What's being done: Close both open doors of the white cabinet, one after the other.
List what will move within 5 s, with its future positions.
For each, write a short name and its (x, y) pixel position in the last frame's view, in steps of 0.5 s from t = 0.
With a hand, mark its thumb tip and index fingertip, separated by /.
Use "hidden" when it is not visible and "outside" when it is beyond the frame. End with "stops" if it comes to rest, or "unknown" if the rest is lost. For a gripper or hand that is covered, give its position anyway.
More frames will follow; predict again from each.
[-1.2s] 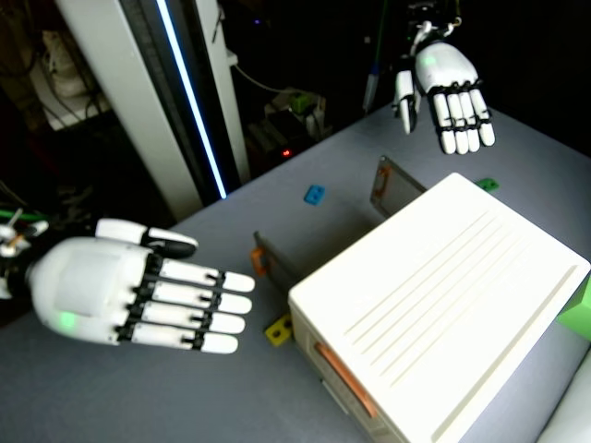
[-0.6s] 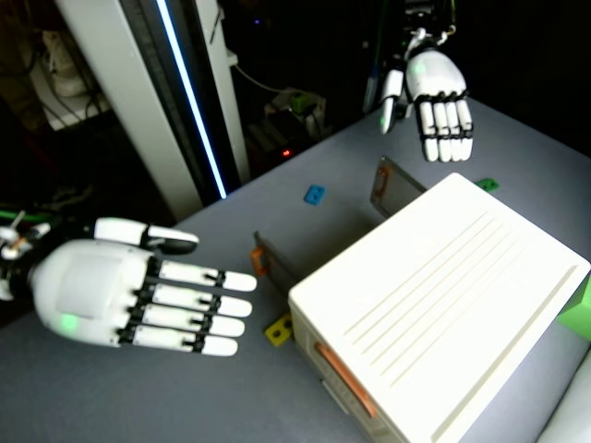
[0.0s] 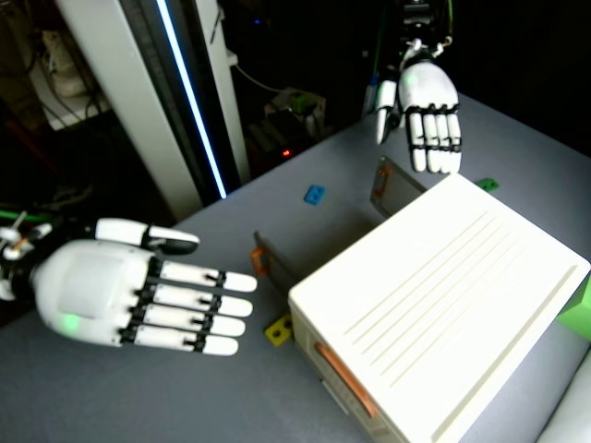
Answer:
translucent cabinet door with orange handle: (397, 192) (391, 197) (384, 202) hidden hidden hidden hidden hidden hidden hidden hidden
translucent cabinet door with orange handle: (276, 267) (276, 267) (276, 267) (276, 267) (276, 267) (276, 267) (276, 267) (279, 265) (292, 258) (304, 254) (322, 253)
left robot hand: (199, 242)/(257, 283) (199, 243)/(257, 285) (200, 243)/(259, 284) (201, 242)/(259, 284) (201, 242)/(259, 284) (201, 242)/(259, 283) (204, 229)/(263, 263) (213, 221)/(275, 251) (224, 217)/(285, 242) (236, 214)/(297, 238) (250, 212)/(312, 232)
right robot hand: (380, 143)/(419, 171) (366, 150)/(401, 180) (356, 153)/(384, 188) (347, 156)/(375, 194) (338, 159)/(366, 199) (330, 162)/(357, 204) (353, 145)/(387, 179) (383, 129)/(434, 151) (387, 123)/(441, 142) stops

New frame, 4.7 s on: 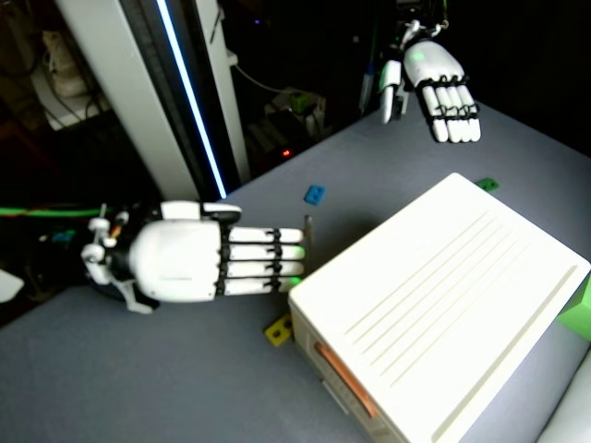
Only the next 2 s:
translucent cabinet door with orange handle: (308, 253) (331, 254) hidden hidden hidden
left robot hand: (241, 213)/(303, 235) (256, 210)/(319, 230) (259, 202)/(323, 222) (244, 190)/(310, 213) (220, 180)/(285, 206)
right robot hand: (385, 123)/(441, 141) (385, 123)/(441, 142) (386, 123)/(441, 142) (388, 121)/(444, 136) (391, 118)/(447, 127)

